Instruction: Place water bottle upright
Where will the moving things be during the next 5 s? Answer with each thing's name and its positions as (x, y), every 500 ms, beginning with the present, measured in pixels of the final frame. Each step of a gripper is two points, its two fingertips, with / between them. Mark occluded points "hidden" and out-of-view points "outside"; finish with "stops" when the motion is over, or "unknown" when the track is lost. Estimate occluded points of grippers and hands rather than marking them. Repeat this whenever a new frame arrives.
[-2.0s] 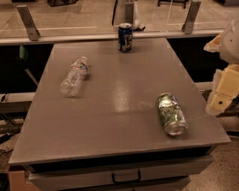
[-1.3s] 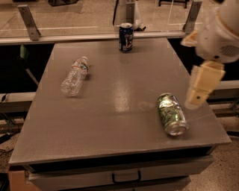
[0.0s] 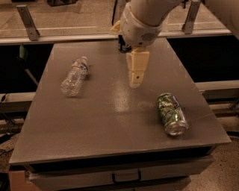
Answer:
clear plastic water bottle: (75, 76) (75, 76) (76, 76) (76, 77) (74, 77) (73, 77) (74, 77) (70, 70) (68, 65) (67, 64) (67, 62)
robot gripper with yellow fingers: (134, 86)/(111, 31) (126, 80)/(98, 32) (118, 74)/(85, 33) (109, 70)/(71, 37) (103, 72)/(63, 47) (98, 75)/(61, 57) (90, 77)/(68, 68) (85, 68)/(70, 61) (83, 62)/(68, 55) (81, 62)/(65, 54) (78, 56)/(60, 53)

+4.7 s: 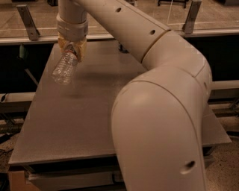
clear plastic water bottle: (66, 64) (68, 61) (72, 55) (73, 49) (68, 47) (72, 46) (77, 46) (80, 47) (78, 50) (77, 53) (79, 57)
robot gripper with yellow fingers: (80, 61)/(63, 54) (77, 54)/(58, 53) (78, 46)/(58, 47) (73, 40)/(63, 40) (53, 40)/(72, 34) (58, 41)/(74, 33) (63, 42)/(75, 33) (66, 44)/(76, 33) (66, 48)/(75, 37) (66, 53)/(74, 40) (69, 58)/(75, 45)

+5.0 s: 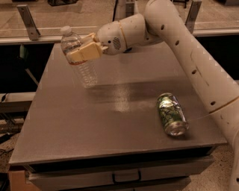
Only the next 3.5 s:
clear plastic water bottle: (79, 57) (83, 60) (86, 63) (87, 66) (89, 69) stops
robot gripper with yellow fingers: (69, 58)/(75, 45) (74, 60)/(80, 47) (78, 64)/(83, 50) (80, 68)/(85, 54) (83, 72)/(87, 57) (100, 69)/(105, 45) (118, 66)/(124, 32) (130, 64)/(136, 24)

